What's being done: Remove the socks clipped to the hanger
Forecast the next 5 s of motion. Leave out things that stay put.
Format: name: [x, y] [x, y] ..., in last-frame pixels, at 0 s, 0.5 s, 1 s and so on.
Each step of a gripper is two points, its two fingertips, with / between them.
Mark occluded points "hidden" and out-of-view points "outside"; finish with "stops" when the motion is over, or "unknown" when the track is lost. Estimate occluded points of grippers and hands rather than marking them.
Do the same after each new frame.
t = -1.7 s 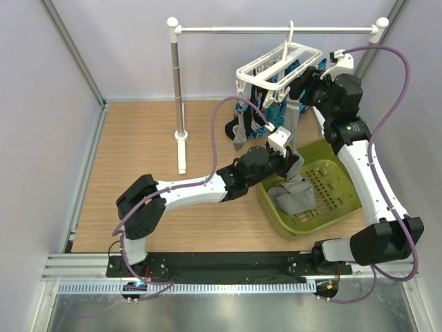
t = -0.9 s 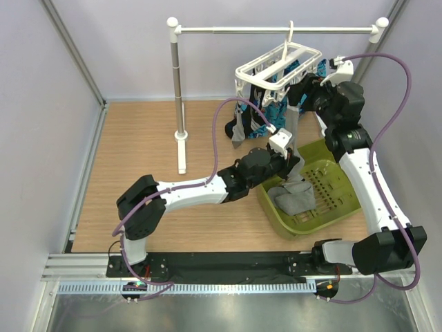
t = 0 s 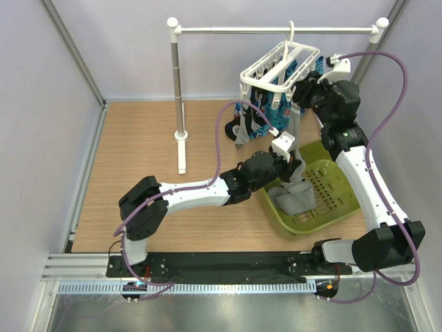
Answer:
grey striped sock: [295, 144] [297, 167] [301, 176] [307, 179] [293, 191] [275, 189] [267, 189] [267, 188] [268, 188] [272, 188] [288, 182]
robot's left gripper: [301, 161]/[301, 161] [301, 162]/[301, 162] [302, 164]/[302, 164] [315, 162]/[316, 162] [300, 177]/[311, 185] [270, 152]/[291, 165] [267, 152]/[282, 162] [243, 187]/[259, 195] [245, 195]/[259, 196] [260, 190]/[261, 190] [288, 165]/[288, 165]
robot's right gripper: [292, 84]/[298, 84] [294, 82]/[297, 82] [293, 81]/[298, 82] [292, 82]/[297, 82] [289, 86]/[304, 87] [296, 100]/[322, 105] [306, 116]/[334, 121] [295, 148]/[320, 153] [302, 146]/[327, 150] [304, 146]/[329, 150] [310, 141]/[337, 145]

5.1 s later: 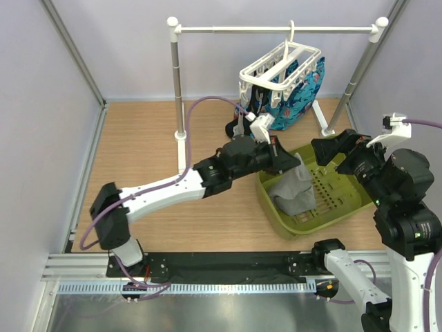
grey striped sock: [293, 180] [298, 196] stops
grey striped sock: [240, 120] [241, 120] [240, 122] [240, 123] [239, 122] [230, 130] stops
robot's left gripper: [299, 162]/[300, 162] [260, 158]/[285, 164] [189, 117]/[214, 116] [214, 100]/[235, 103] [223, 91]/[240, 96] [236, 92]/[252, 97] [236, 85]/[250, 90] [242, 85]/[252, 89] [245, 85]/[249, 86] [233, 83]/[250, 87] [233, 83]/[249, 87]
robot's right gripper: [314, 139]/[340, 143] [307, 145]/[333, 147] [261, 153]/[280, 148] [230, 153]/[252, 143] [233, 133]/[235, 132] [228, 134]/[228, 134] [225, 136]/[225, 136] [225, 139]/[226, 139] stops

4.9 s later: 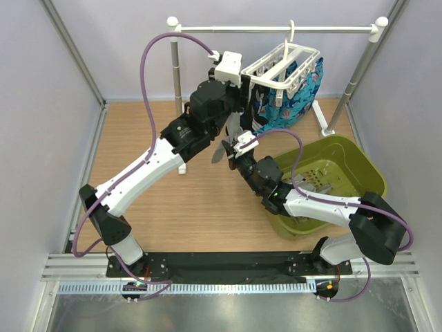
grey striped sock: [231, 131] [231, 132] [231, 132] [231, 132] [231, 132] [232, 146] [253, 155] hidden [338, 191] stops
robot's left gripper: [232, 82]/[248, 86] [237, 86]/[253, 91] [238, 82]/[252, 86] [242, 84]/[254, 87] [246, 81]/[251, 82] [246, 82]/[251, 83] [248, 83]/[253, 85] [241, 89]/[262, 95] [202, 95]/[227, 100] [198, 103]/[214, 99] [198, 109]/[215, 105]
robot's right gripper: [224, 140]/[224, 140] [224, 140]/[224, 140] [223, 140]/[224, 140] [224, 139]/[224, 139] [223, 140]/[224, 139] [229, 147]/[229, 147] [257, 143]/[257, 143] [323, 156]/[327, 157] [295, 158]/[321, 165] [247, 149]/[268, 143] [242, 119]/[265, 114]

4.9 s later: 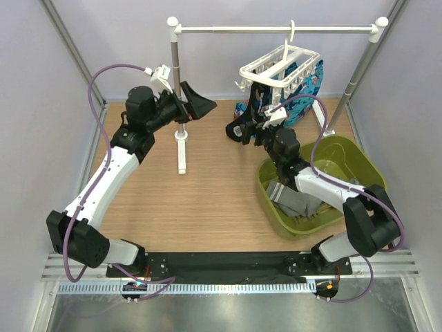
black patterned sock: [250, 116] [251, 120] [254, 126] [258, 137] [261, 145] [261, 146] [260, 146] [262, 142] [278, 134] [290, 128] [287, 131]
white clip hanger: [280, 68] [279, 68] [279, 68] [282, 69] [288, 69] [289, 69] [288, 69] [290, 69] [296, 69] stops
robot's left gripper: [199, 107]/[215, 103] [196, 111]/[214, 108] [204, 91]/[219, 94] [217, 96]/[229, 97] [230, 97]/[240, 101] [245, 99]/[251, 104] [255, 136]/[264, 144] [262, 135]/[262, 135] [252, 118]/[263, 123] [248, 77]/[265, 82] [254, 85]/[270, 92]
robot's right gripper: [242, 125]/[264, 119] [253, 110]/[257, 110] [258, 112]/[258, 112] [257, 123]/[257, 123] [266, 126]/[266, 126] [264, 130]/[264, 130] [264, 128]/[264, 127] [267, 130]/[267, 130] [291, 126]/[291, 126] [303, 121]/[303, 121] [298, 120]/[298, 120]

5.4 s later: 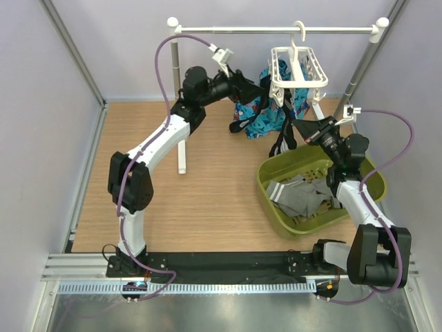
black patterned sock: [286, 131] [282, 130] [271, 131] [261, 133] [260, 133] [258, 132] [253, 133] [254, 135] [261, 138] [304, 124] [282, 138]
white clip hanger: [298, 69] [295, 69] [291, 68] [288, 68] [288, 68] [288, 68] [290, 68] [291, 68] [295, 68] [302, 68] [301, 68]
robot's left gripper: [254, 83]/[264, 89] [264, 111]/[277, 117] [254, 90]/[270, 92] [253, 86]/[274, 90] [246, 97]/[266, 98] [242, 80]/[264, 81] [252, 85]/[272, 87] [255, 76]/[274, 79] [239, 111]/[258, 118] [236, 107]/[256, 116] [242, 77]/[249, 84]
robot's right gripper: [295, 120]/[295, 120] [291, 120]/[291, 120] [272, 124]/[272, 124] [268, 119]/[268, 119] [264, 118]/[265, 118] [262, 118]/[262, 118] [257, 120]/[257, 120] [254, 120]/[254, 120] [266, 121]/[266, 121] [311, 118]/[311, 118] [296, 122]/[296, 122]

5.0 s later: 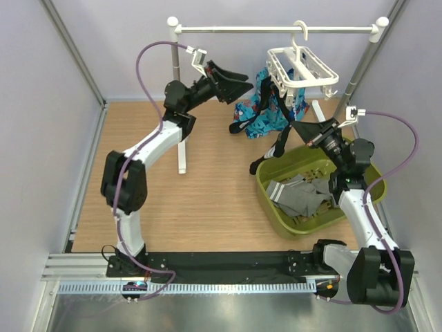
black patterned sock: [280, 139] [277, 139] [274, 140] [272, 139] [269, 137] [266, 136] [265, 137] [264, 139] [266, 140] [293, 134] [320, 127]
robot's left gripper: [247, 77]/[251, 84] [255, 75]/[253, 84] [261, 78]/[257, 86] [269, 84]/[266, 89] [275, 83]/[271, 87] [278, 77]/[275, 81] [280, 76]/[277, 79] stops
robot's right gripper: [294, 122]/[294, 122] [285, 123]/[285, 123] [282, 124]/[282, 124] [277, 126]/[277, 126] [272, 127]/[272, 127] [271, 128]/[271, 128] [270, 128]/[270, 129] [270, 129]/[270, 129] [272, 128]/[272, 128] [289, 124]/[289, 124] [344, 126]/[344, 126]

